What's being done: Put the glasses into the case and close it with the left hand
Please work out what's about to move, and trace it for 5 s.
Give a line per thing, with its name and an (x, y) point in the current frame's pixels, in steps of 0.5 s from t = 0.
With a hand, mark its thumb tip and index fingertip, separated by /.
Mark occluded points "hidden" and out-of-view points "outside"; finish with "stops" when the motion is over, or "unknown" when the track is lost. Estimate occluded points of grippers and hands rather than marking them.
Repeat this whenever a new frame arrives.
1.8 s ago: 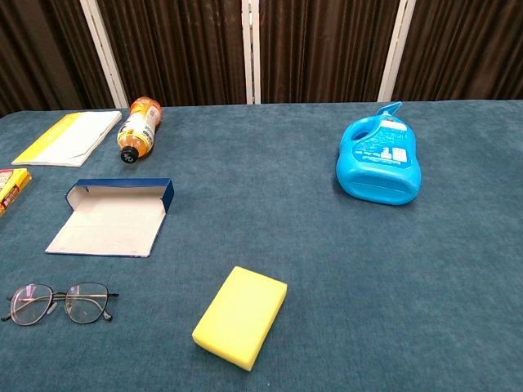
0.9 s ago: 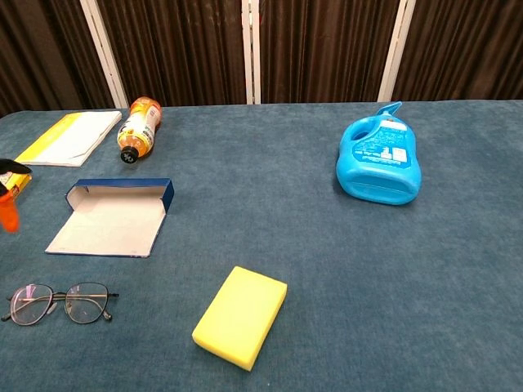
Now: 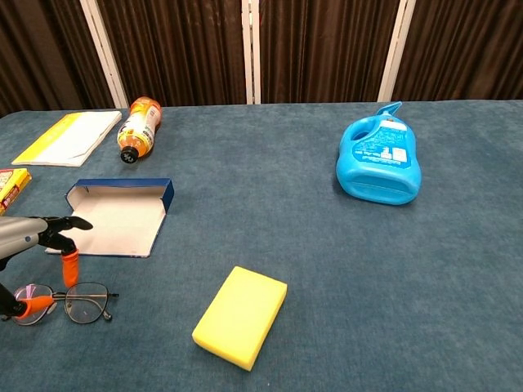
thin-framed glasses: (60, 303) (57, 306) (62, 284) (83, 229) (106, 201) (123, 201) (125, 206) (124, 208) (123, 208) (125, 205) (127, 200)
left robot hand: (51, 300)/(71, 286) (59, 301)/(65, 297) (57, 279)/(59, 275) (76, 225)/(78, 223) (102, 197)/(104, 194) (118, 195)/(123, 192) (106, 206)/(134, 160) (85, 237)/(125, 183) (81, 261)/(121, 215) (91, 259)/(126, 212) (96, 249)/(129, 202)

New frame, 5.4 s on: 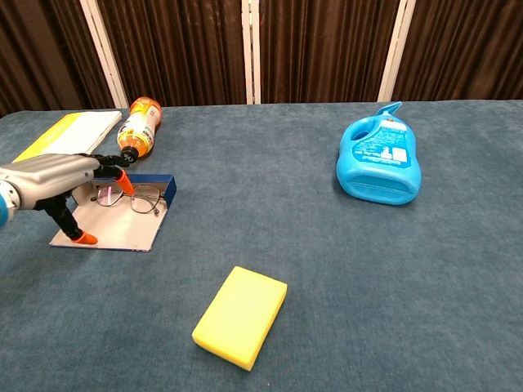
thin-framed glasses: (128, 197) (128, 197) (128, 197) (128, 197) (129, 197) (130, 196) (132, 194) (139, 188) (141, 187) (135, 193) (110, 213)
dark blue glasses case: (116, 210) (116, 210) (116, 210) (116, 210) (116, 210) (116, 210) (119, 207) (126, 197) (129, 191) (125, 197) (103, 214)
left robot hand: (96, 241)/(132, 194) (71, 241)/(110, 191) (84, 239)/(105, 216) (94, 249)/(112, 230) (98, 252)/(113, 232) (99, 251)/(113, 231) (98, 244)/(114, 227) (100, 223)/(117, 215) (103, 209)/(119, 202) (102, 211)/(111, 205) (74, 214)/(82, 211)

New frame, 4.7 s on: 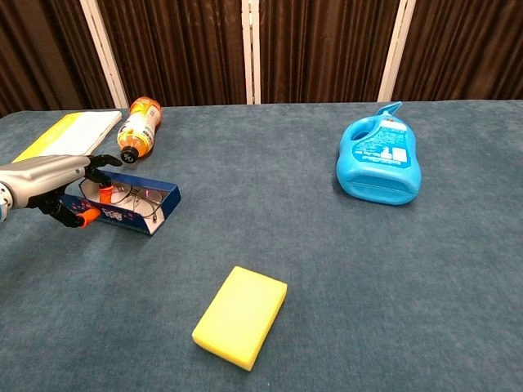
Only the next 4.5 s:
thin-framed glasses: (132, 198) (96, 223) (88, 236) hidden hidden hidden hidden hidden hidden hidden
dark blue glasses case: (122, 202) (90, 222) (83, 233) (83, 239) (85, 240) (85, 240) (79, 244) (80, 240) (87, 238) (87, 238)
left robot hand: (99, 212)/(105, 207) (58, 216)/(67, 214) (59, 225)/(68, 222) (67, 225)/(87, 217) (73, 217)/(109, 169) (57, 255)/(115, 181) (66, 265)/(101, 224) (73, 258)/(103, 218) (66, 238)/(113, 162) (21, 180)/(59, 87)

